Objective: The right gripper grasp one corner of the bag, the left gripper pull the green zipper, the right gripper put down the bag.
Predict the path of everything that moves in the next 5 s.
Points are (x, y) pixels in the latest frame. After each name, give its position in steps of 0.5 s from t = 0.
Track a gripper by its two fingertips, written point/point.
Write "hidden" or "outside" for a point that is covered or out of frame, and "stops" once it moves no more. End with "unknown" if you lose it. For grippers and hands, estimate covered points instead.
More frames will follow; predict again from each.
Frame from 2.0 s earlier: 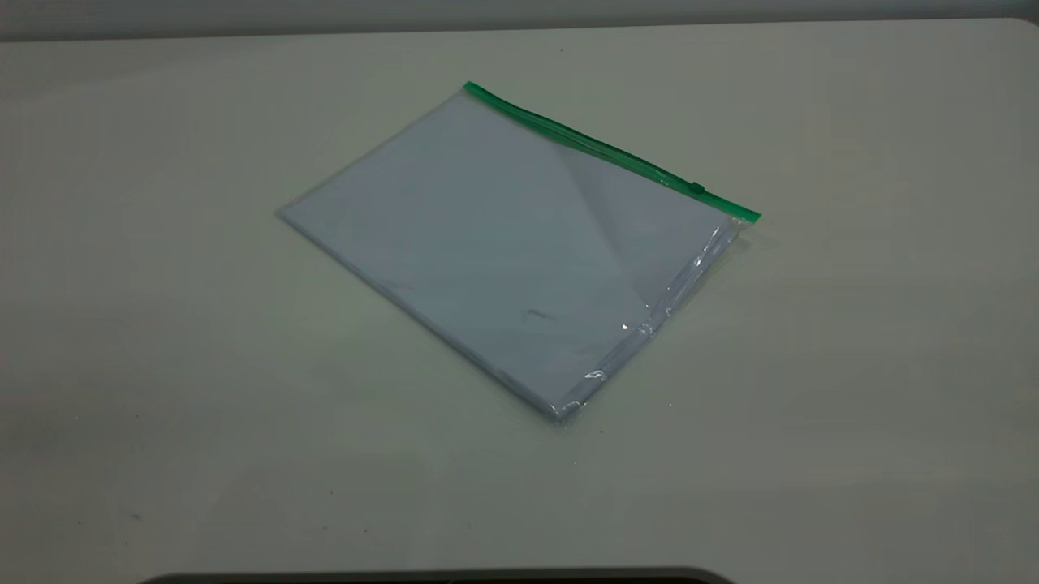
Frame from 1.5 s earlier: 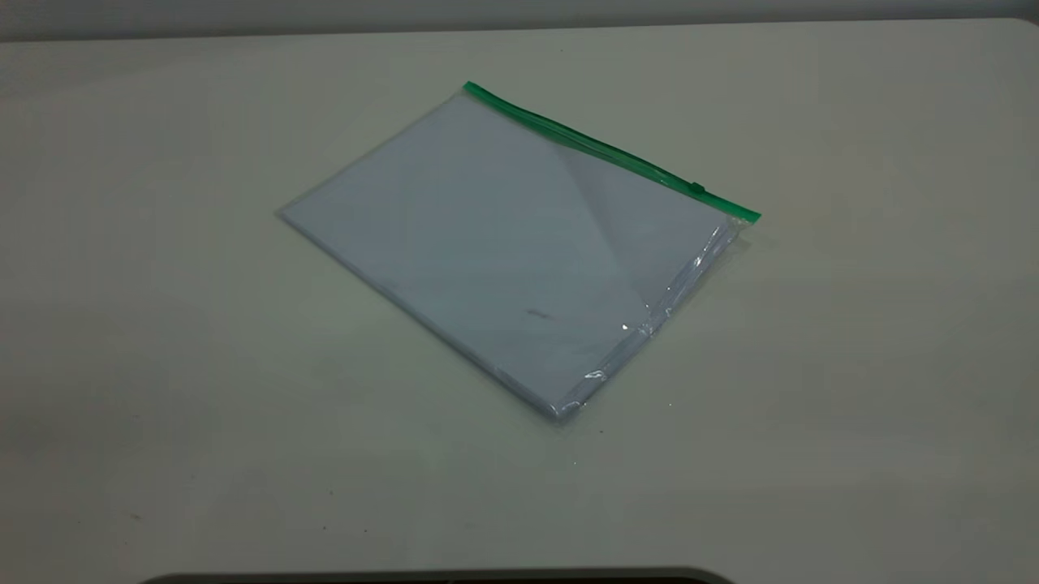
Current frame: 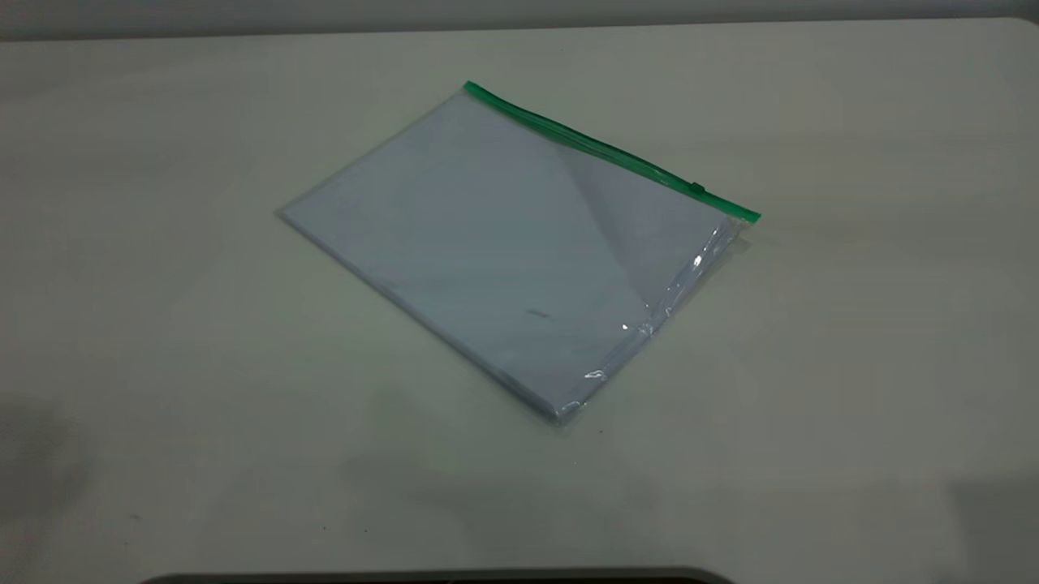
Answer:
clear plastic bag with green zipper: (513, 243) (513, 243) (513, 243) (513, 243) (513, 243) (513, 243) (507, 245) (498, 248) (481, 245) (438, 215) (439, 231)
robot's left gripper: outside outside outside outside outside outside outside outside outside/(266, 27) outside/(418, 36) (451, 1)/(469, 44)
robot's right gripper: outside outside (827, 157)/(889, 162) (725, 172)/(772, 180) (745, 201)/(785, 215) (717, 209)/(753, 226) (677, 227)/(709, 242) (671, 203)/(673, 204) (633, 181)/(635, 181) (543, 133)/(545, 133) (570, 138)/(572, 137)

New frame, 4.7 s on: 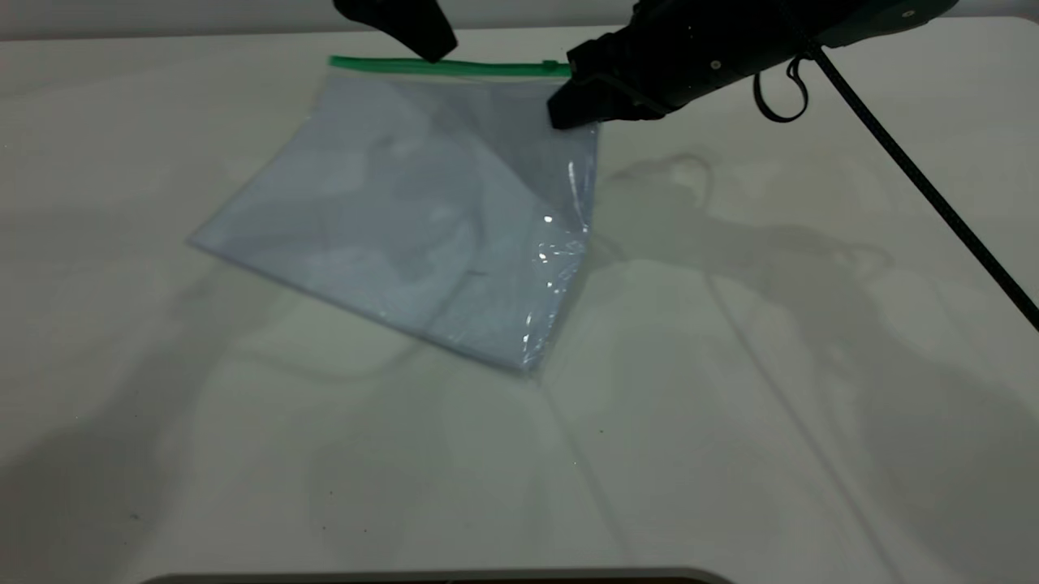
clear plastic bag with green zipper: (425, 201) (449, 254) (468, 285) (480, 302) (474, 287) (462, 289) (456, 290) (456, 290) (463, 286) (505, 256) (537, 233)
robot's left gripper: (428, 4)/(449, 47) (454, 5)/(470, 48) (473, 12)/(485, 57) (537, 45)/(534, 96) (563, 89)/(557, 136) (576, 69)/(571, 113) (582, 84)/(577, 124) (575, 110)/(572, 124) (570, 119)/(570, 123) (556, 109)/(555, 112) (488, 100)/(488, 103)
robot's right gripper: (554, 111)/(557, 111) (573, 180)/(575, 179) (656, 173)/(657, 172) (606, 175)/(607, 174) (596, 145)/(597, 143) (581, 145)/(582, 144) (571, 151)/(572, 149) (571, 150)/(572, 149) (572, 150)/(572, 148) (609, 114)/(609, 113) (679, 70)/(680, 70)

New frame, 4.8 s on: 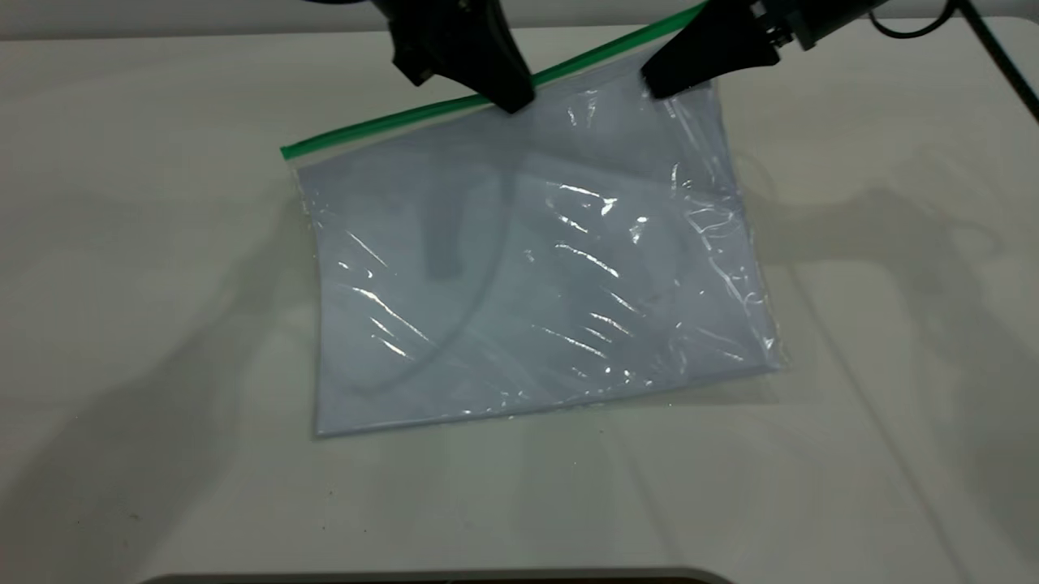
clear plastic bag with green zipper: (531, 238) (547, 226) (547, 224) (550, 224) (553, 279) stops
robot's left gripper: (524, 98)/(523, 101) (428, 106)/(428, 108) (332, 122)/(331, 124) (314, 125)/(313, 129) (276, 78)/(291, 106) outside outside outside outside outside outside
robot's right gripper: (655, 80)/(656, 79) (689, 68)/(690, 68) (691, 66)/(692, 66) (696, 67)/(700, 67) (714, 49)/(750, 53) outside outside outside outside outside outside

